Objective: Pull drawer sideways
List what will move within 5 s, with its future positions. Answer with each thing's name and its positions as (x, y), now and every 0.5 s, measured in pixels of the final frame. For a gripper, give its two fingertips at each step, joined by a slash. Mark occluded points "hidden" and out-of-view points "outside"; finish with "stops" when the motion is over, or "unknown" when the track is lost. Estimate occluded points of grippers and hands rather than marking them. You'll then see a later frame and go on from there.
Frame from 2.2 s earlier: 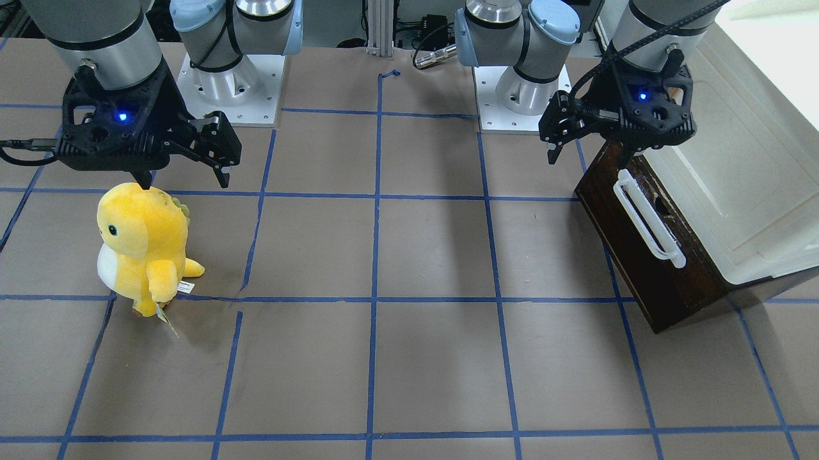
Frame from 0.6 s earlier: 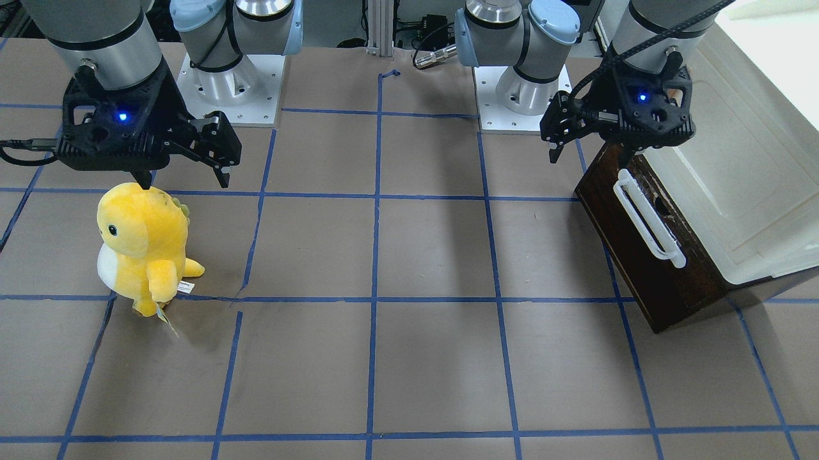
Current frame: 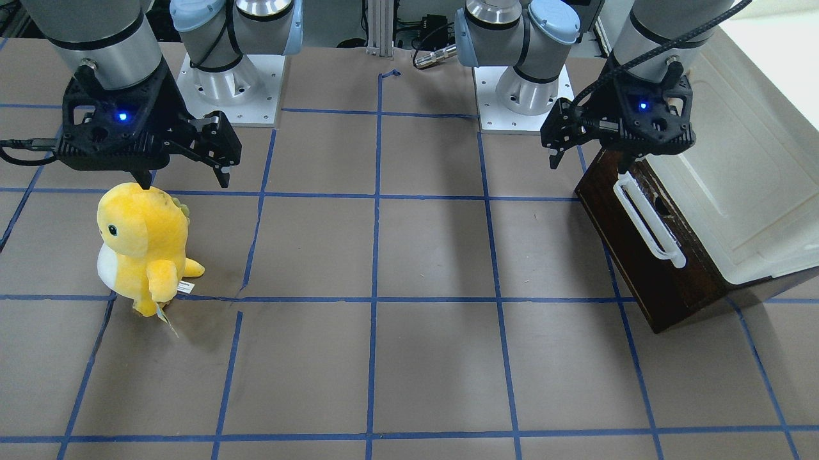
robot's left gripper: (617, 171)/(555, 167) (620, 182)/(558, 179) (622, 192)/(563, 202) (619, 218)/(565, 238) (633, 228)/(584, 253) (643, 235)/(597, 261) (654, 234)/(610, 263) (654, 231)/(614, 259) (647, 228)/(617, 251) (648, 223)/(620, 245) (649, 221)/(621, 244)

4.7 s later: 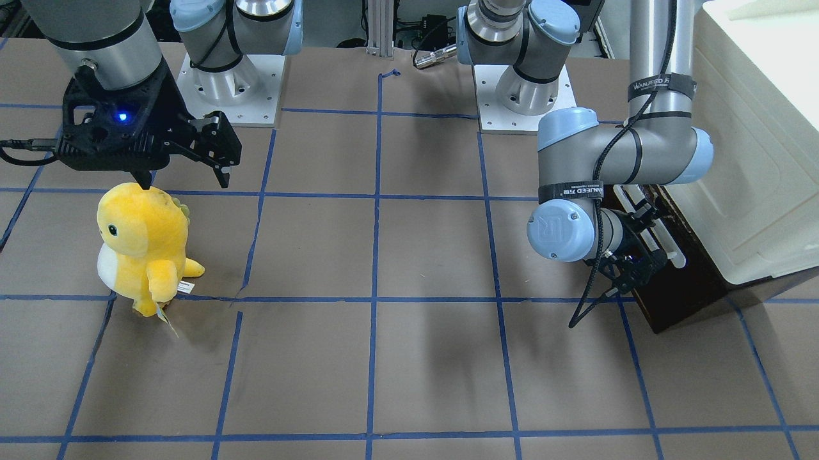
robot's left gripper: (649, 221)/(621, 244) (649, 221)/(621, 243) (646, 223)/(624, 241) (646, 221)/(625, 239) (649, 218)/(625, 237) (648, 218)/(627, 234) (648, 220)/(631, 232) stops

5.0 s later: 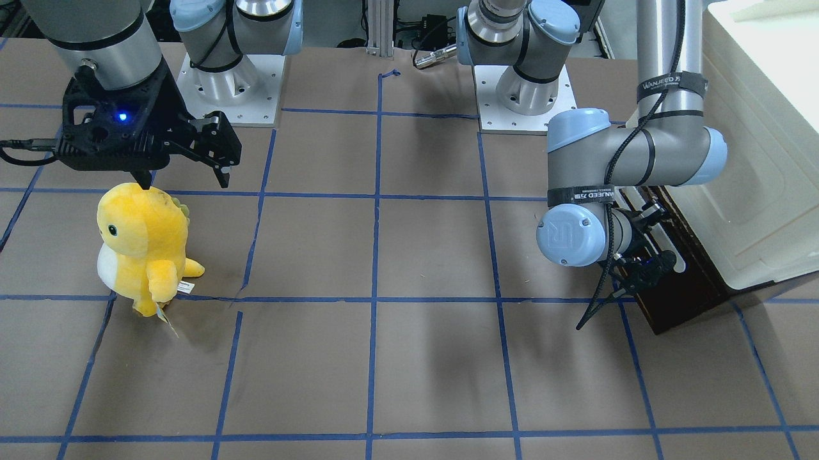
brown drawer with white handle: (662, 241) (661, 241) (660, 241) (658, 241) (657, 241) (654, 241) (651, 241) (649, 240) (646, 239) stops
robot's left gripper: (645, 226)/(638, 232) (643, 227)/(635, 234) (640, 228)/(633, 234) (641, 222)/(633, 227) (637, 224)/(629, 229) (632, 227)/(625, 232) (626, 229)/(618, 234) (615, 229)/(608, 234) (607, 229)/(599, 235) (602, 230)/(595, 235) (596, 234)/(589, 239)

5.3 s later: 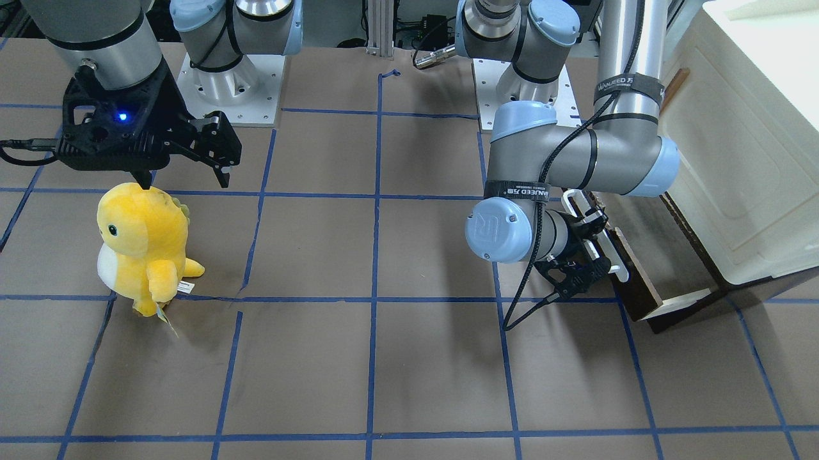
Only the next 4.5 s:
robot's left gripper: (593, 235)/(585, 240) (586, 238)/(578, 244) (580, 240)/(572, 246) (575, 243)/(568, 249) (574, 241)/(560, 251) (571, 225)/(528, 253) (553, 227)/(496, 249) (561, 221)/(499, 232) (601, 197)/(537, 199) (602, 184)/(540, 185)

